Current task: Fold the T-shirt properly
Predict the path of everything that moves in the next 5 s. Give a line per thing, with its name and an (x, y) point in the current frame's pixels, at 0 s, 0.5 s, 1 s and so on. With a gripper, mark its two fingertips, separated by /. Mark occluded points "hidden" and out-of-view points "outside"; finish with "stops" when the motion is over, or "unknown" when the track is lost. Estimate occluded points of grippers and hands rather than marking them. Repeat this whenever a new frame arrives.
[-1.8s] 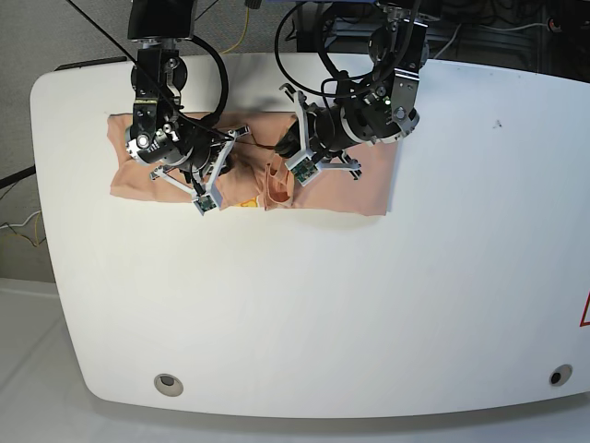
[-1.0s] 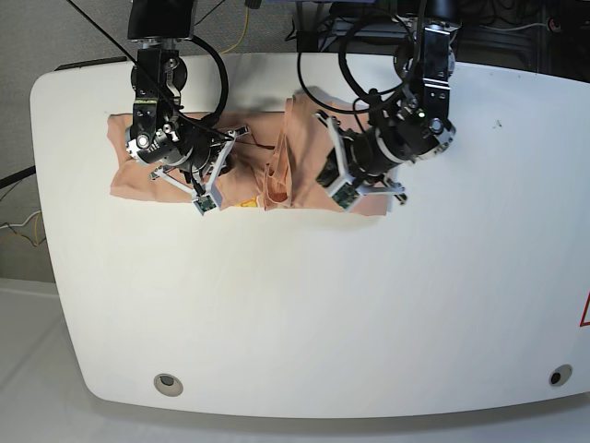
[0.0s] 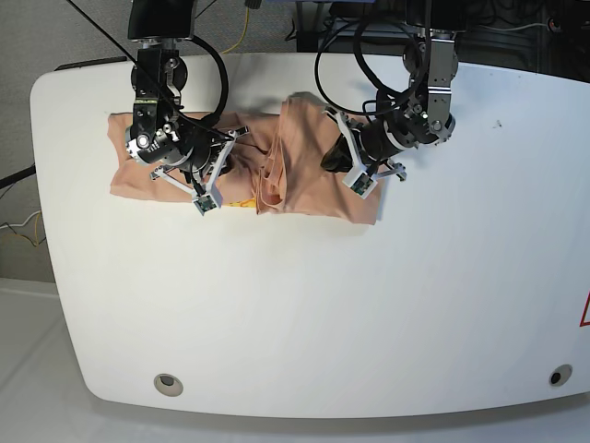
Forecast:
peach T-shirt: (254, 162) (249, 157) (250, 156) (255, 157) (272, 162) (288, 166) stops
robot's left gripper: (326, 165)/(324, 164) (326, 165)/(324, 163) (331, 163)/(329, 162) (343, 167)/(341, 166) (364, 173)/(362, 172) (381, 177)/(380, 176) stops
robot's right gripper: (225, 163)/(224, 163) (220, 163)/(219, 164) (219, 171)/(218, 172) (198, 194)/(197, 194) (157, 185)/(144, 186) (149, 171)/(137, 170) (151, 156)/(123, 150) (160, 153)/(136, 143) (162, 158)/(140, 147) (168, 157)/(147, 146) (181, 155)/(159, 145)

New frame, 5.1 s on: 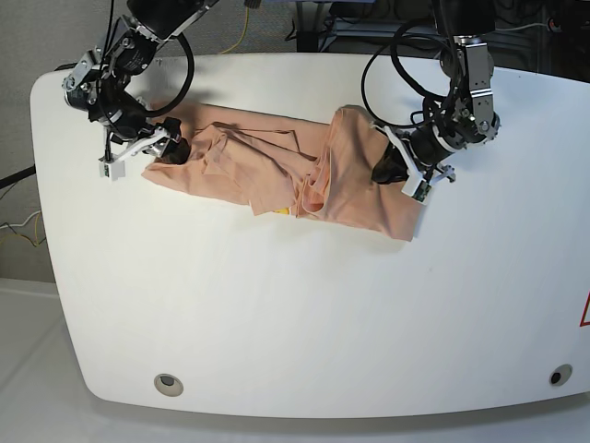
peach T-shirt: (292, 167) (296, 169) (295, 169) (300, 173) (312, 178) (324, 180) (336, 181) (345, 181) (349, 182) stops
robot's left gripper: (380, 177)/(379, 176) (379, 177)/(377, 176) (379, 177)/(377, 176) (379, 177)/(377, 176) (379, 177)/(377, 176) (378, 177)/(376, 176) (373, 177)/(372, 176) (373, 177)/(371, 176) (366, 179)/(364, 178) (366, 179)/(364, 178) (359, 177)/(357, 177)
robot's right gripper: (186, 156)/(164, 147) (205, 158)/(187, 152) (192, 152)/(190, 151) (202, 170)/(199, 170) (230, 186)/(227, 186) (260, 194)/(258, 195) (286, 196)/(283, 196) (319, 198)/(316, 199) (344, 205)/(342, 206) (361, 199)/(358, 201) (371, 195)/(369, 196)

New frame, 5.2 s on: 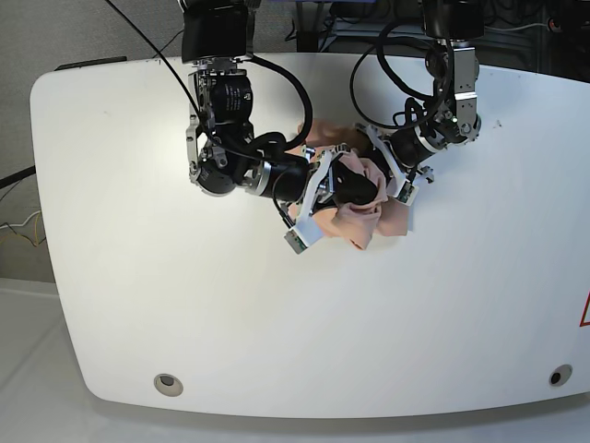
robot's left gripper: (358, 177)/(357, 176) (358, 177)/(357, 176) (358, 177)/(357, 176) (360, 177)/(358, 176) (378, 178)/(376, 177) (381, 183)/(379, 182) (379, 188)/(377, 186) (384, 215)/(370, 207) (405, 220)/(391, 212) (438, 230)/(423, 224) (452, 242)/(436, 236)
robot's right gripper: (372, 197)/(370, 199) (372, 193)/(370, 195) (386, 186)/(358, 205) stops

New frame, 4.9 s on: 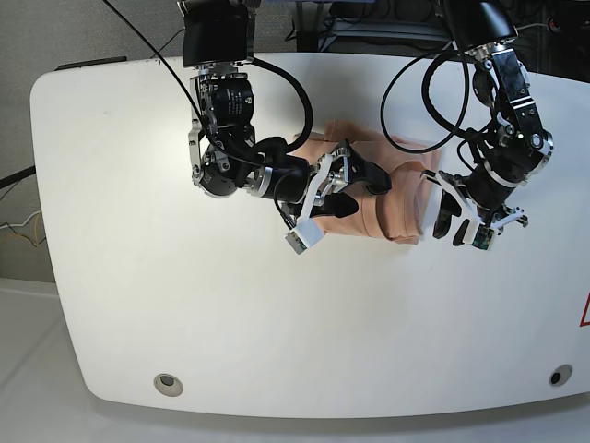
peach T-shirt: (360, 185) (360, 185) (360, 185) (360, 185) (356, 181) (351, 178) (347, 174) (331, 175) (319, 180) (316, 183) (315, 184)
robot's left gripper: (452, 242)/(436, 235) (426, 231)/(411, 224) (395, 200)/(393, 199) (389, 181)/(387, 181) (383, 172)/(382, 172) (383, 170)/(382, 169) (396, 190)/(395, 189) (400, 206)/(399, 205) (397, 216)/(396, 215) (396, 219)/(395, 218) (402, 220)/(401, 219)
robot's right gripper: (385, 188)/(357, 207) (370, 209)/(341, 228) (336, 233)/(335, 234) (340, 235)/(339, 236) (343, 235)/(342, 235) (339, 211)/(338, 211) (320, 202)/(318, 203) (290, 203)/(288, 203) (270, 203)/(269, 203) (270, 203)/(269, 203) (272, 223)/(271, 223)

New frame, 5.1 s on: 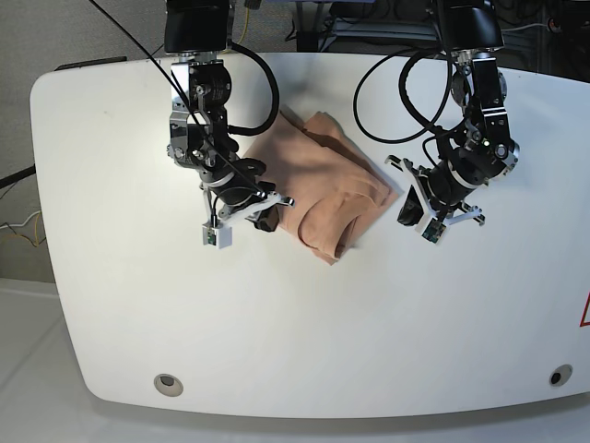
robot's left gripper: (403, 222)/(402, 221) (378, 208)/(376, 207) (340, 195)/(339, 194) (335, 170)/(333, 170) (322, 166)/(321, 166) (325, 166)/(324, 166) (332, 167)/(331, 166) (350, 176)/(349, 175) (366, 189)/(365, 189) (377, 209)/(376, 209) (380, 221)/(379, 220)
robot's right gripper: (276, 229)/(275, 229) (304, 251)/(303, 251) (296, 260)/(295, 260) (289, 269)/(288, 269) (303, 260)/(303, 260) (328, 240)/(328, 240) (316, 237)/(315, 237) (294, 225)/(293, 225) (288, 217)/(287, 218) (278, 215)/(277, 215) (268, 212)/(267, 212)

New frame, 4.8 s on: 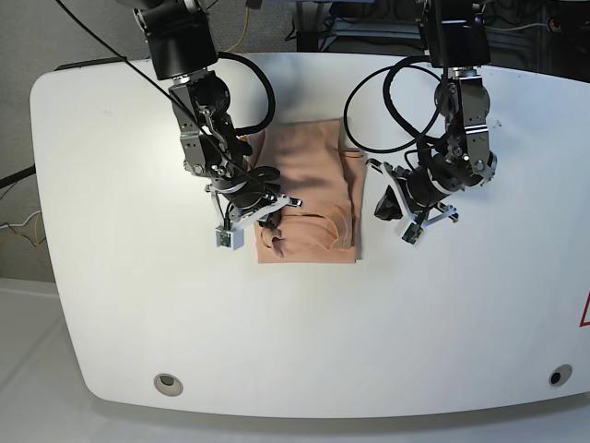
peach T-shirt: (308, 192) (308, 192) (288, 189) (273, 190) (268, 190) stops
robot's left gripper: (380, 216)/(378, 216) (383, 226)/(382, 226) (400, 227)/(399, 226) (431, 252)/(430, 252) (466, 232)/(465, 232) (509, 191)/(508, 191) (533, 156)/(532, 155) (542, 115)/(541, 115) (539, 76)/(538, 76) (533, 52)/(532, 52) (505, 35)/(504, 34)
robot's right gripper: (267, 214)/(266, 214) (268, 212)/(268, 211) (247, 213)/(246, 212) (249, 260)/(248, 260) (242, 248)/(241, 247) (179, 212)/(178, 211) (127, 179)/(126, 179) (97, 136)/(96, 135) (60, 110)/(59, 109) (60, 75)/(59, 75) (71, 36)/(70, 36)

